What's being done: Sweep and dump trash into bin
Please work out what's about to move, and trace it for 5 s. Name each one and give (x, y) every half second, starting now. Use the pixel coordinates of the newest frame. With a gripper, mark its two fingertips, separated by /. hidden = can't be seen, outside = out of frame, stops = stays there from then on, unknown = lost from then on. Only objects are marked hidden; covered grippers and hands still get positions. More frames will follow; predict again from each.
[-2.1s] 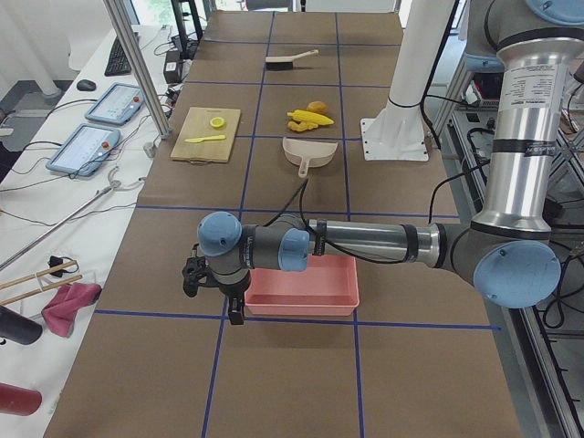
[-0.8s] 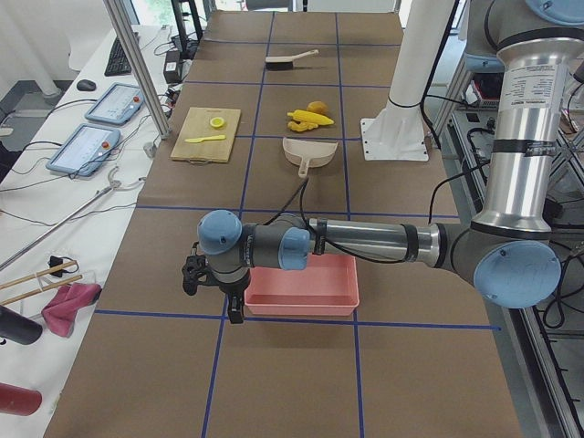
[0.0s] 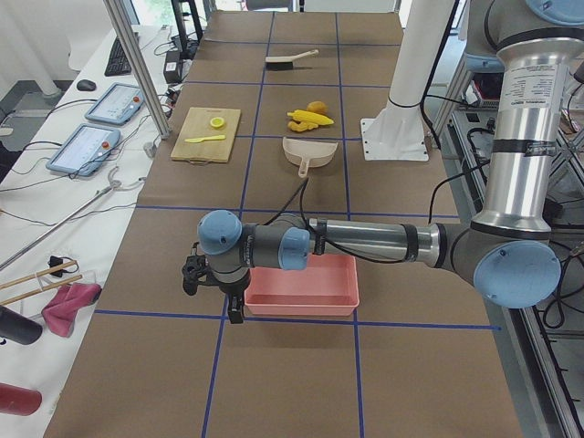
beige hand brush with black bristles: (287, 61) (287, 61) (287, 61) (287, 61) (287, 61) (287, 61) (284, 59) (281, 57) (278, 55) stops
robot's left gripper: (240, 317)/(242, 285) (240, 317)/(242, 285) (238, 312)/(240, 280) (234, 279)/(239, 248) (238, 223)/(249, 198) (246, 183)/(265, 166) (260, 160)/(283, 153) (283, 149)/(306, 145) (283, 147)/(306, 149) (285, 157)/(307, 159) (288, 165)/(311, 167)
robot's right gripper: (302, 15)/(302, 8) (293, 25)/(293, 17) (292, 43)/(292, 35) (299, 59)/(300, 50) (303, 64)/(304, 54) (305, 64)/(306, 57) (306, 62)/(306, 59) (303, 60)/(303, 57) (299, 58)/(299, 55) stops

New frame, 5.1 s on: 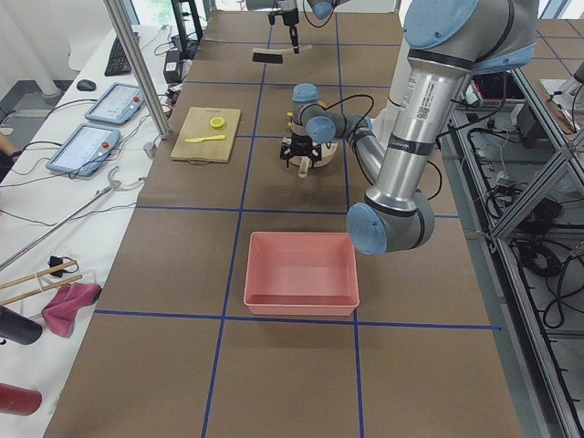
beige hand brush with black bristles: (275, 54) (285, 62) (295, 70) (307, 80) (317, 89) (320, 92) (323, 96) (325, 99) (326, 102) (327, 105) (325, 110)
beige dustpan: (308, 153) (308, 153) (308, 153) (307, 152) (306, 150) (306, 146) (306, 142) stops
robot's left gripper: (288, 167)/(311, 168) (289, 170)/(311, 171) (291, 173)/(310, 174) (299, 170)/(308, 170) (301, 168)/(309, 168) (301, 163)/(309, 163) (301, 160)/(309, 160) (302, 157)/(310, 158) (305, 160)/(313, 161) stops
robot's right gripper: (297, 56)/(297, 54) (304, 55)/(304, 53) (318, 68)/(317, 66) (327, 75)/(327, 73) (339, 89)/(339, 87) (343, 88)/(343, 87) (348, 89)/(348, 87) (352, 94)/(352, 93) (351, 101)/(351, 100) (351, 104)/(351, 102) (348, 111)/(348, 109)

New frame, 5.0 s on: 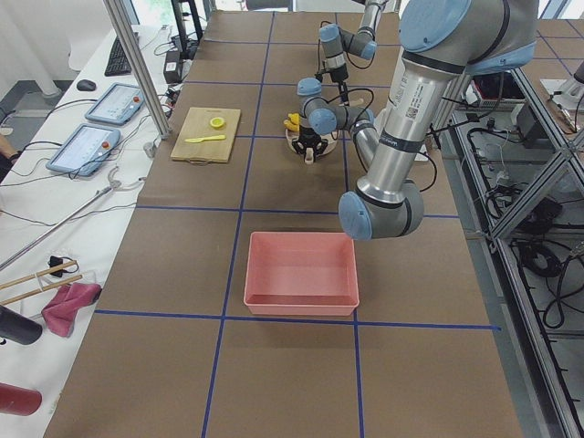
beige hand brush with black bristles: (325, 109) (324, 112) (324, 114) (325, 113) (326, 112) (316, 106) (305, 100) (298, 98) (299, 103) stops
beige dustpan: (310, 142) (311, 143) (311, 143) (312, 143) (314, 142) (314, 140) (313, 138) (312, 135) (308, 133) (304, 131) (303, 131)
robot's left gripper: (306, 161)/(314, 161) (306, 161)/(314, 162) (306, 161)/(314, 162) (308, 161)/(316, 162) (308, 161)/(316, 162) (308, 159)/(316, 160) (308, 154)/(316, 155) (307, 152)/(315, 152) (307, 147)/(314, 148) (303, 140)/(311, 141) (300, 139)/(308, 140)
robot's right gripper: (348, 111)/(348, 109) (349, 118)/(349, 116) (351, 123)/(351, 121) (352, 124)/(353, 122) (351, 116)/(352, 114) (342, 104)/(343, 102) (325, 96)/(324, 94) (319, 95)/(317, 93) (314, 99)/(312, 96) (323, 104)/(320, 101) (331, 108)/(328, 105)

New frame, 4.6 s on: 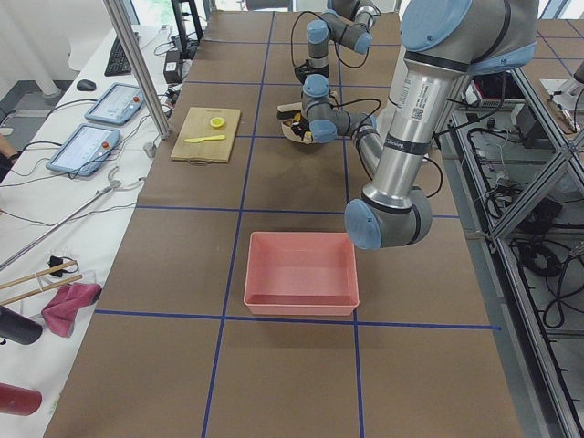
beige hand brush with black bristles: (300, 109) (303, 104) (305, 99) (307, 95) (307, 94) (304, 90) (300, 84) (296, 78) (289, 72) (288, 67) (286, 63)
beige dustpan: (304, 130) (303, 131) (301, 132) (300, 132) (298, 126) (296, 124) (293, 126) (290, 128) (289, 132) (288, 135) (286, 138)
yellow toy corn cob: (302, 120) (302, 120) (302, 120) (302, 119) (299, 111) (288, 105) (271, 101) (254, 97) (244, 95) (240, 94) (235, 94)
yellow toy ginger root: (293, 124) (292, 125) (292, 126) (291, 125) (288, 119) (286, 118) (284, 119) (282, 121) (281, 125) (280, 128) (278, 130)
robot's left gripper: (302, 140)/(310, 141) (300, 139)/(308, 140) (300, 140)/(308, 141) (300, 140)/(308, 141) (300, 133)/(308, 134) (297, 129)/(305, 130) (295, 129)/(303, 129) (295, 134)/(303, 135) (295, 142)/(303, 142) stops
robot's right gripper: (324, 105)/(321, 102) (331, 107)/(329, 104) (331, 97)/(329, 94) (331, 92)/(328, 89) (329, 91)/(327, 87) (329, 90)/(327, 86) (330, 78)/(328, 74) (323, 75)/(321, 70) (300, 77)/(298, 72) (298, 68)/(298, 65) (307, 64)/(307, 61)

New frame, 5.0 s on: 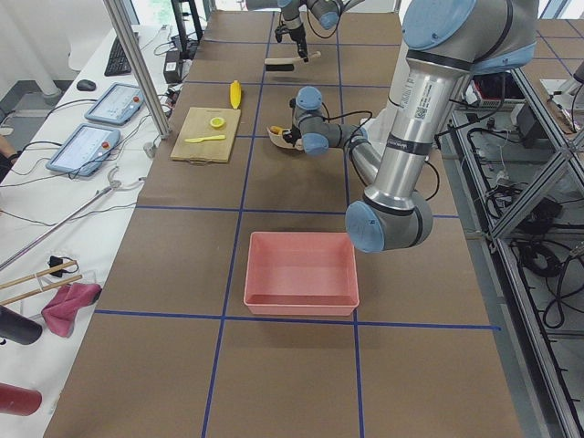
beige hand brush with black bristles: (287, 63) (285, 63) (283, 64) (281, 65) (279, 66) (266, 67) (251, 69) (241, 72) (240, 76) (245, 79) (252, 83)
beige dustpan: (287, 138) (281, 134) (276, 131) (273, 128) (270, 125) (268, 114) (266, 101) (265, 92) (265, 88) (264, 96) (261, 110)
yellow toy ginger root: (278, 130) (273, 128) (268, 125) (265, 122) (262, 120) (258, 111) (254, 102) (252, 95) (254, 93) (253, 102) (251, 115)
brown toy potato: hidden hidden hidden hidden hidden hidden hidden (280, 88) (280, 90) (277, 100) (273, 113)
robot's left gripper: (293, 146)/(301, 146) (290, 142)/(297, 142) (287, 138)/(295, 137) (285, 136)/(293, 135) (284, 134)/(291, 133) (281, 130)/(289, 128) (277, 125)/(284, 124) (272, 116)/(280, 114) (274, 113)/(282, 112) (273, 123)/(280, 122) (273, 133)/(280, 130)
robot's right gripper: (307, 64)/(307, 61) (303, 66)/(303, 63) (303, 66)/(303, 63) (303, 67)/(303, 64) (301, 68)/(301, 65) (288, 65)/(287, 63) (268, 68)/(267, 65) (260, 71)/(258, 68) (260, 75)/(259, 72) (264, 77)/(262, 74) (274, 83)/(272, 80)

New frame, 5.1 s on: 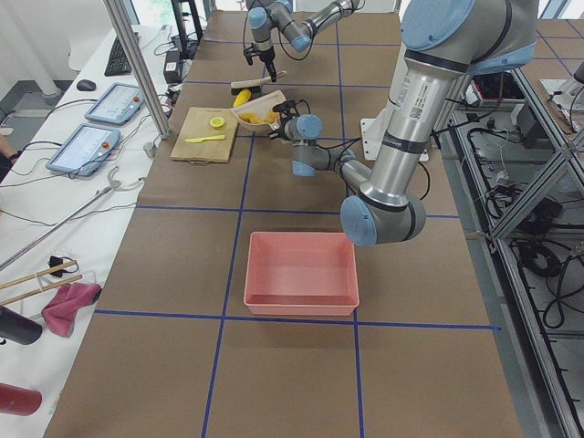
beige hand brush with black bristles: (254, 84) (254, 85) (259, 86) (264, 88) (268, 90) (267, 85) (265, 80) (265, 81) (267, 84) (265, 83) (263, 81)
beige dustpan: (260, 113) (260, 121) (259, 123) (258, 125) (257, 126) (263, 125) (266, 124) (268, 124) (269, 126) stops
yellow toy corn cob: (242, 99) (243, 100) (245, 103) (247, 105) (250, 108) stops
yellow toy ginger root: (251, 118) (252, 126) (251, 127) (251, 128) (250, 129) (257, 127) (260, 126) (262, 127) (263, 129) stops
brown toy potato: (272, 116) (273, 122) (273, 123) (272, 123) (272, 122) (278, 122) (282, 120) stops
robot's left gripper: (273, 134)/(280, 131) (274, 140)/(281, 138) (273, 146)/(280, 143) (272, 143)/(278, 141) (272, 139)/(278, 137) (279, 139)/(286, 137) (283, 139)/(289, 137) (284, 138)/(291, 135) (287, 143)/(293, 140) stops
robot's right gripper: (275, 84)/(273, 81) (276, 85)/(275, 82) (278, 85)/(277, 82) (284, 84)/(283, 81) (291, 90)/(291, 88) (290, 88)/(290, 85) (285, 77)/(284, 74) (286, 82)/(285, 79) (289, 82)/(288, 80) (287, 80)/(287, 78) (284, 77)/(284, 75)

